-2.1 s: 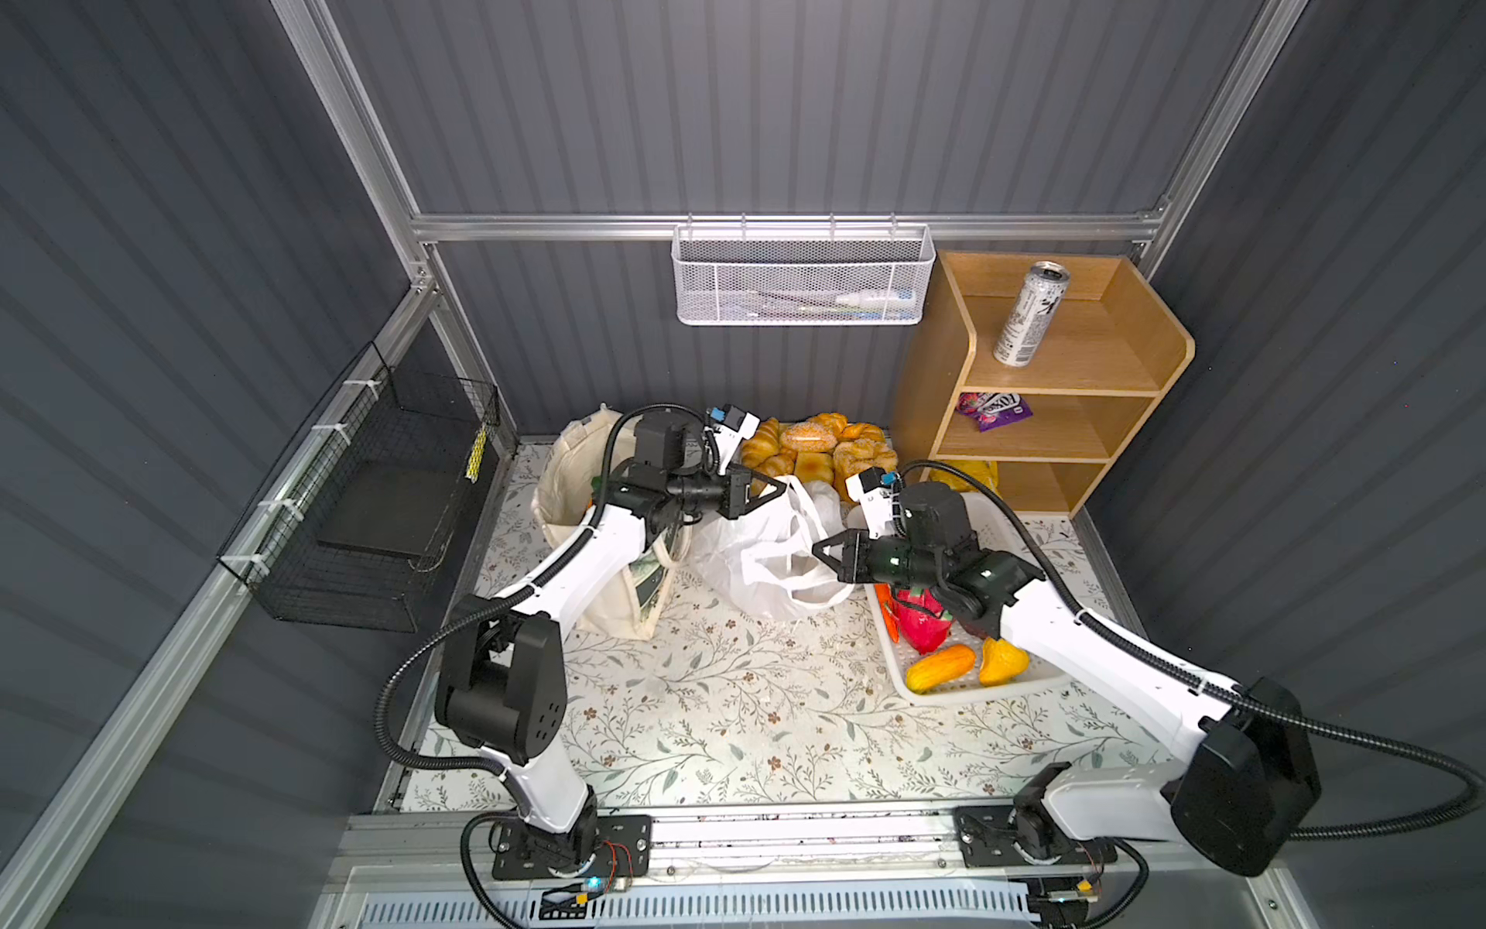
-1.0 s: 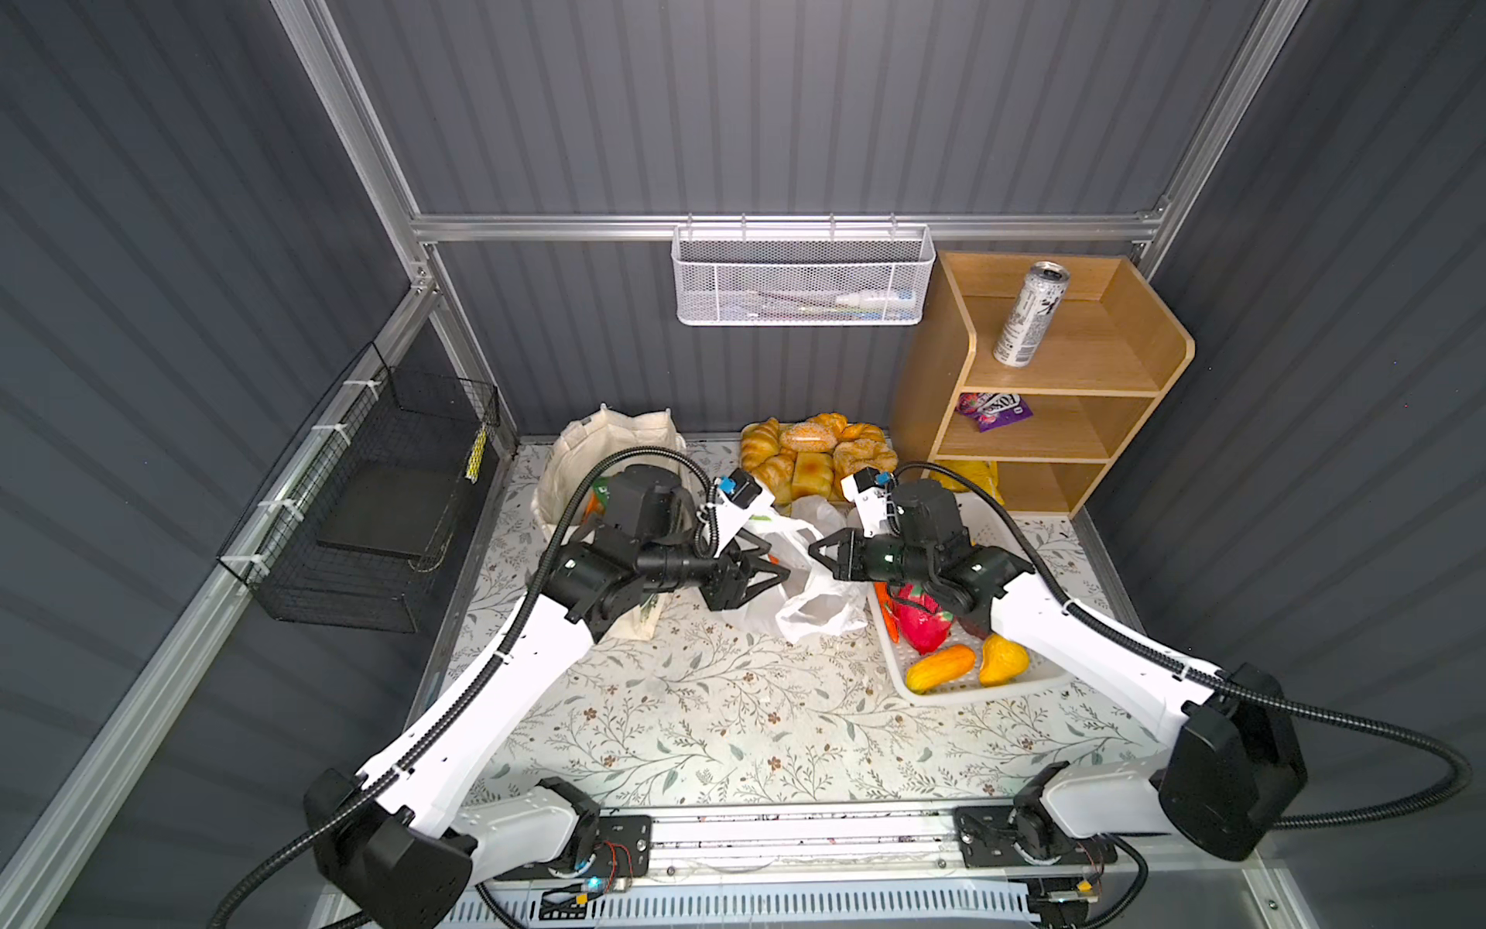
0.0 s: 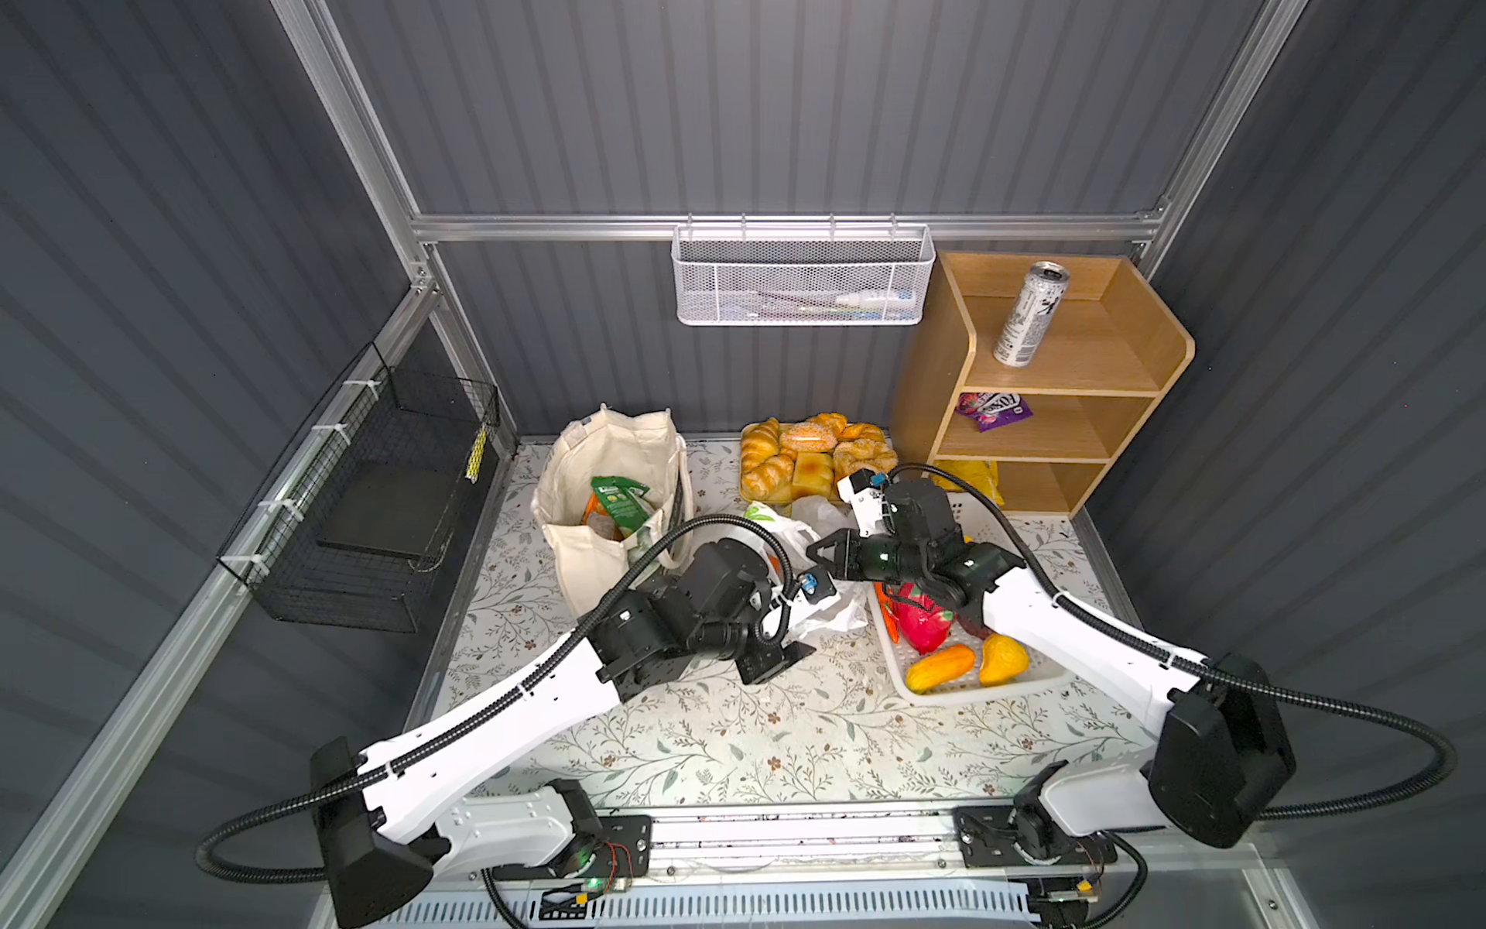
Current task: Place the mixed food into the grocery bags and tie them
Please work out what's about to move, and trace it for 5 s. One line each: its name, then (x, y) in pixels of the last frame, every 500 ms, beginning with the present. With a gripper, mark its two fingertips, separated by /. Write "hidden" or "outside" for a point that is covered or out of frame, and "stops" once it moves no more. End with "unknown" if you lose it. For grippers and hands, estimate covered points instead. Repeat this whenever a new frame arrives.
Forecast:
white plastic bag: (796, 569) (793, 569) (795, 562) (786, 554) (779, 560) stops
robot's left gripper: (793, 610)/(810, 649) (813, 600)/(825, 626) (807, 560)/(807, 561) (794, 516)/(794, 516) (797, 514)/(798, 515) (788, 510)/(789, 510) (774, 503)/(796, 530) (764, 482)/(789, 520) (788, 507)/(801, 558) (791, 512)/(798, 577) (787, 519)/(792, 579)
robot's right gripper: (808, 551)/(809, 551) (809, 550)/(811, 550) (818, 517)/(820, 517) (835, 518)/(836, 518) (810, 545)/(811, 545) (796, 575)/(798, 575) (792, 570)/(794, 569) (792, 569)/(793, 569) (793, 570)/(795, 570) (802, 574)/(803, 574) (803, 578)/(805, 578)

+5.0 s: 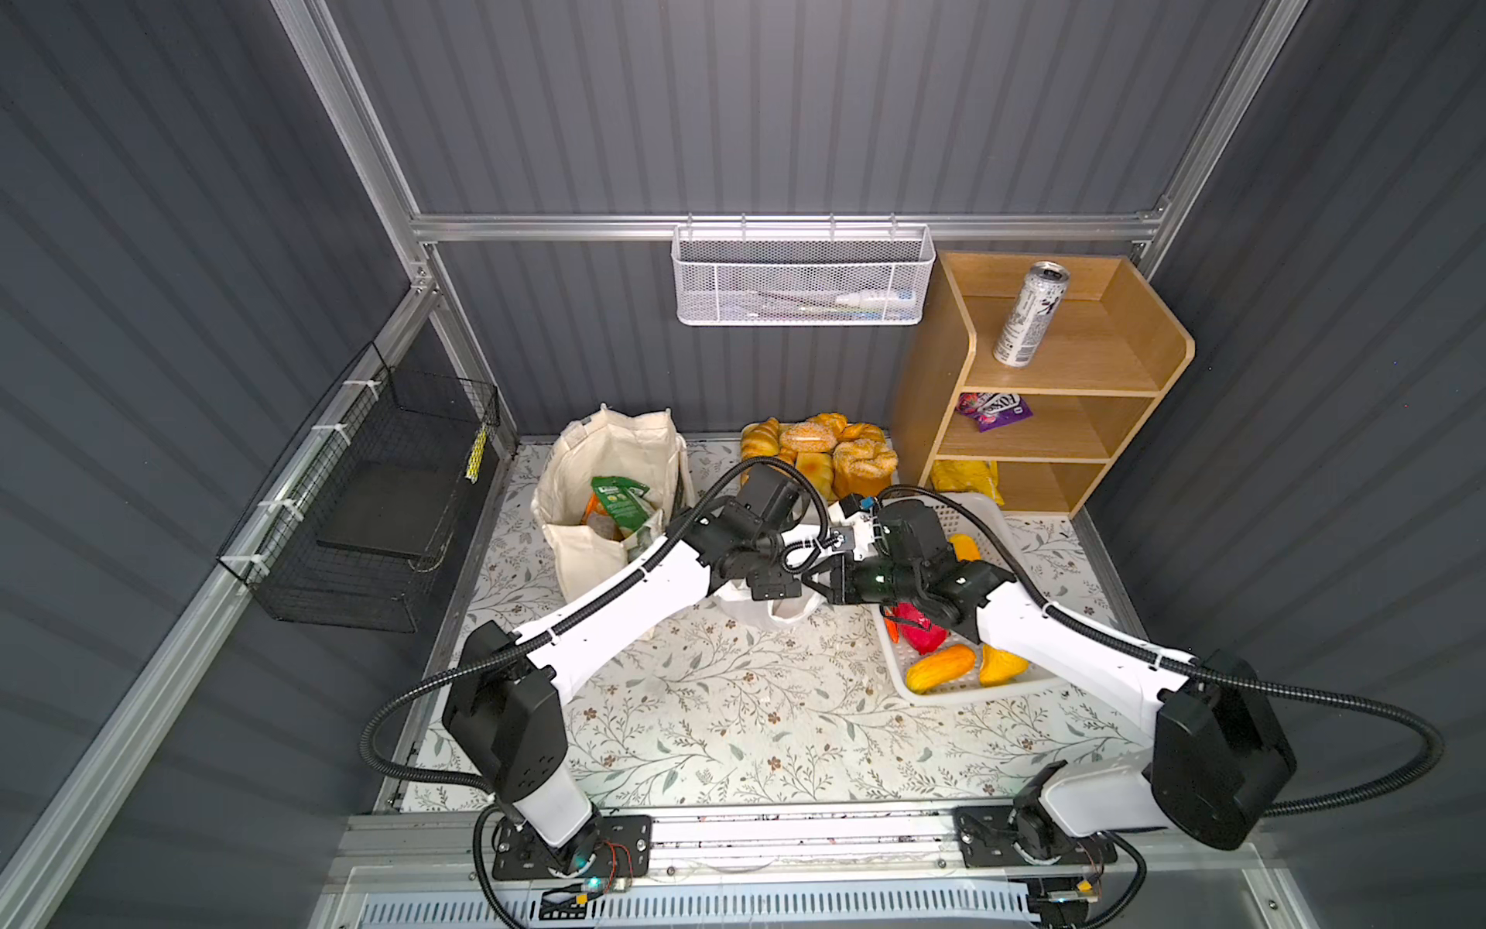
robot's left gripper: (787, 517)/(793, 579) (782, 554)/(782, 555) (788, 542)/(788, 542) (798, 521)/(798, 522) stops
robot's right gripper: (803, 578)/(804, 578) (805, 585)/(806, 585) (804, 582)/(805, 582) (798, 560)/(799, 560) (796, 554)/(797, 555) (795, 540)/(797, 541) (798, 545)/(799, 545) (780, 535)/(785, 540) (827, 552)/(843, 566) (829, 514)/(846, 539) (804, 513)/(818, 541)

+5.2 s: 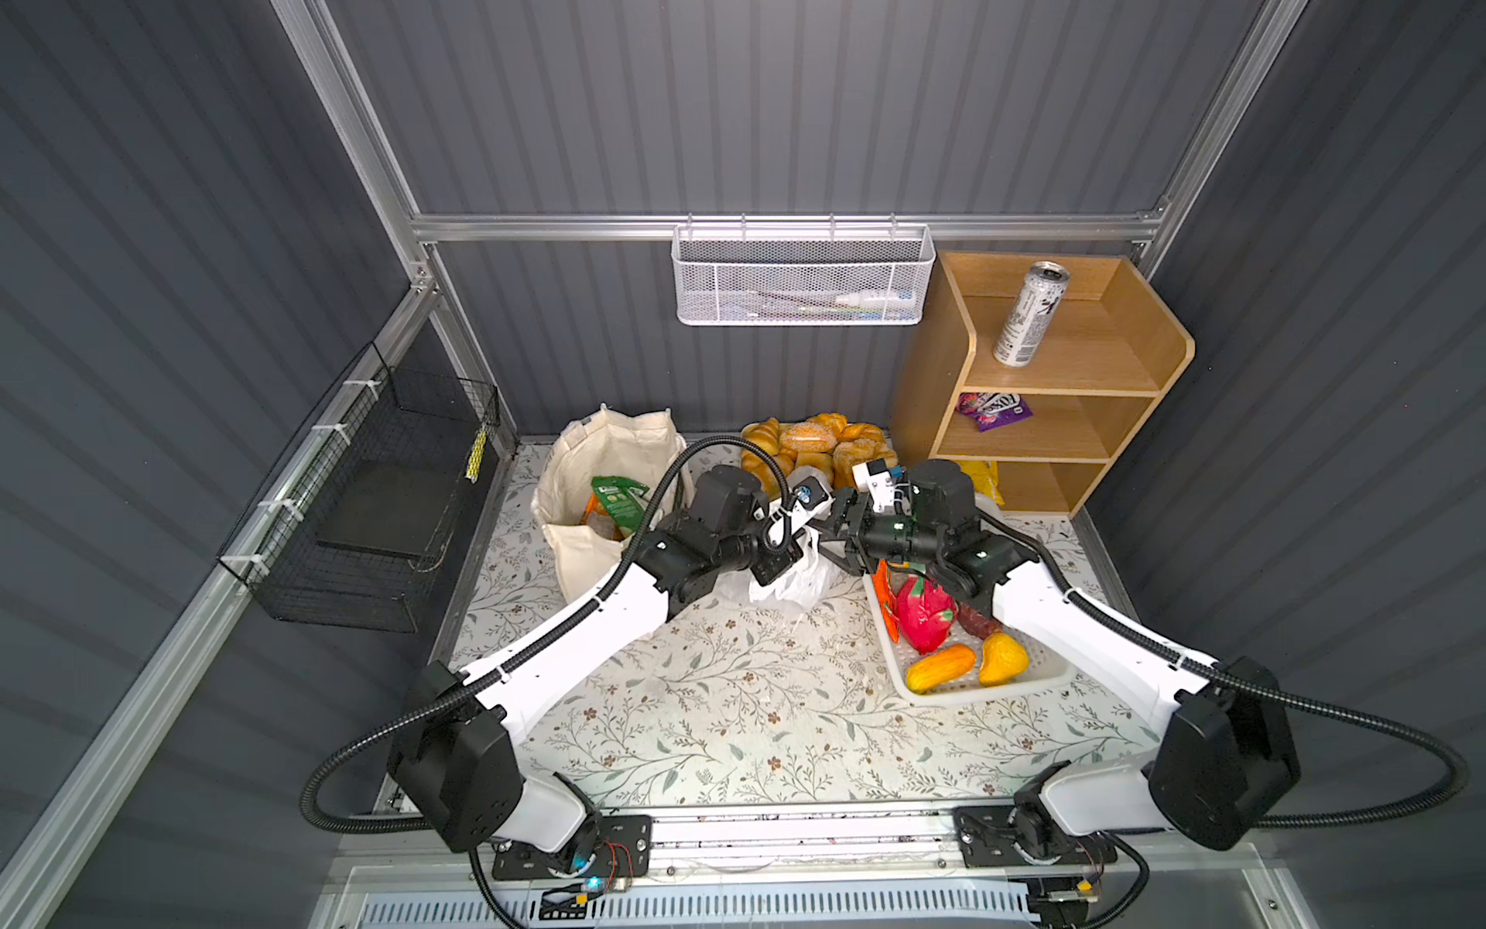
robot's left gripper: (804, 532)/(805, 532) (804, 531)/(804, 532) (800, 531)/(801, 531) (802, 530)/(802, 530) (802, 530)/(802, 530) (805, 525)/(806, 525) (804, 520)/(805, 520) (809, 522)/(809, 523) (807, 523)/(807, 523) (802, 513)/(820, 539) (768, 490)/(799, 519)
robot's right gripper: (794, 512)/(809, 541) (803, 512)/(817, 541) (791, 520)/(807, 550) (841, 525)/(855, 557) (805, 514)/(822, 547) (791, 502)/(810, 536) (794, 498)/(812, 532) (787, 491)/(805, 523) (788, 505)/(793, 513) (796, 503)/(797, 505) (813, 511)/(813, 512)

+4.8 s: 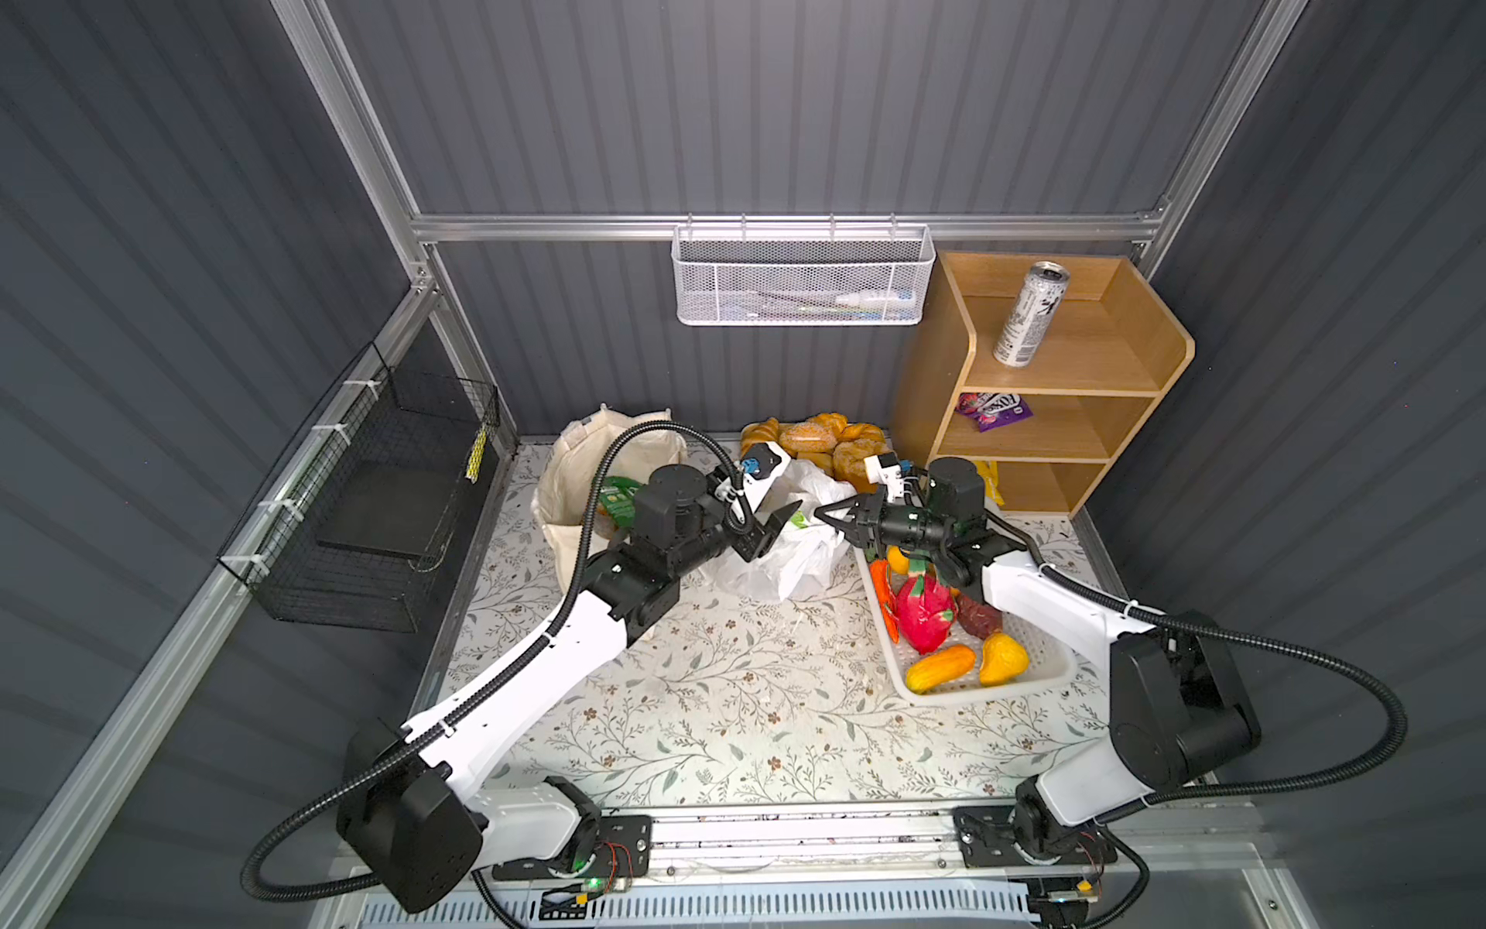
robot's left gripper: (768, 472)/(800, 504) (789, 529)/(811, 549) (804, 548)/(829, 570) (755, 495)/(791, 520) (809, 525)/(833, 552) (790, 561)/(820, 594) (786, 510)/(817, 535) (788, 514)/(814, 529) (796, 518)/(816, 530) (799, 521)/(813, 530) (811, 519)/(821, 527)

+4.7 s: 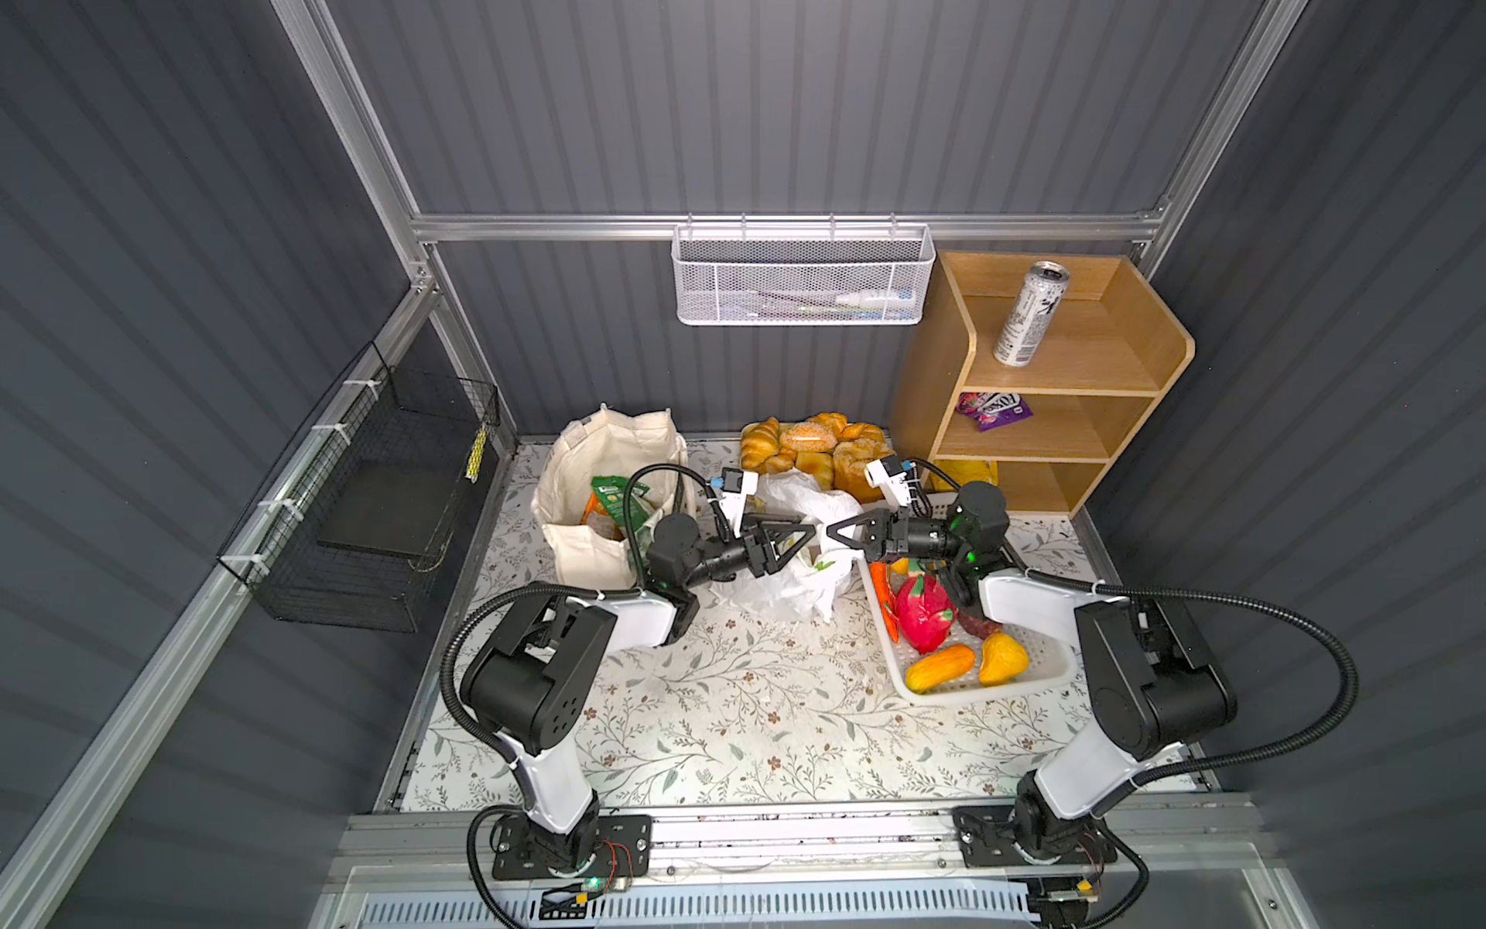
robot's left gripper: (802, 521)/(814, 530) (816, 524)/(824, 531) (822, 526)/(822, 526) (819, 512)/(819, 512) (821, 526)/(825, 530) (850, 556)/(855, 562) (785, 526)/(799, 540) (800, 529)/(812, 540) (823, 530)/(835, 540) (846, 547)/(856, 557) (818, 524)/(823, 529)

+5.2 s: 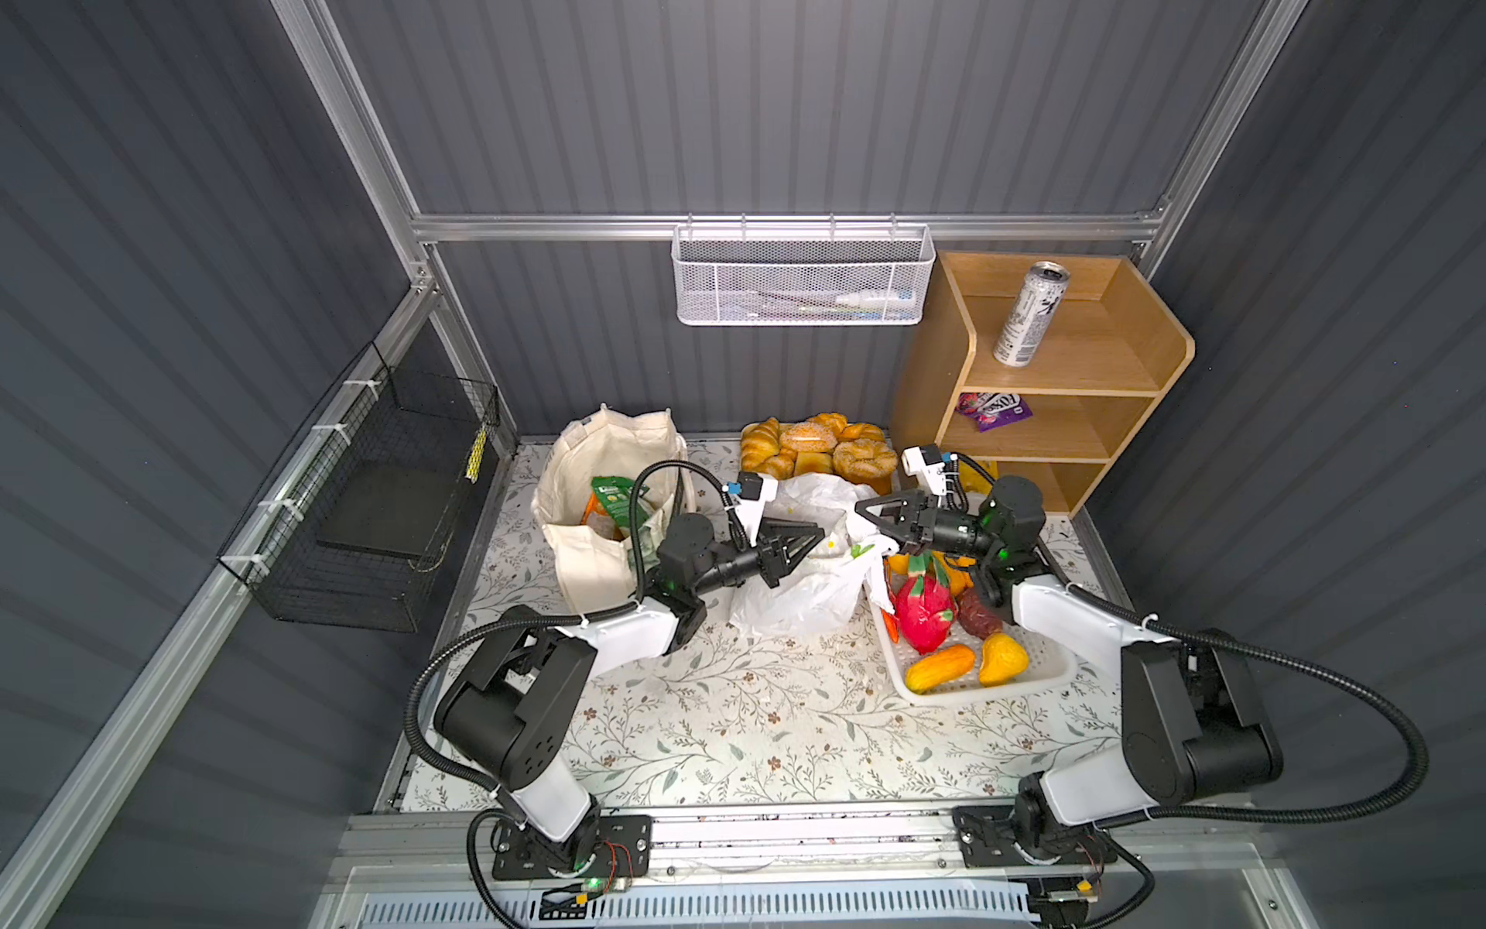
robot's left gripper: (818, 528)/(824, 533) (817, 528)/(826, 536) (820, 524)/(830, 532) (827, 527)/(836, 536) (831, 529)/(840, 538) (851, 541)/(860, 550) (847, 567)/(856, 576) (815, 528)/(827, 537) (823, 522)/(833, 531) (841, 558)/(853, 569) (829, 587)/(840, 596)
robot's right gripper: (855, 508)/(852, 519) (869, 525)/(887, 544) (919, 517)/(959, 536) (903, 537)/(941, 556) (881, 523)/(914, 542) (849, 522)/(870, 533) (841, 516)/(842, 517) stops

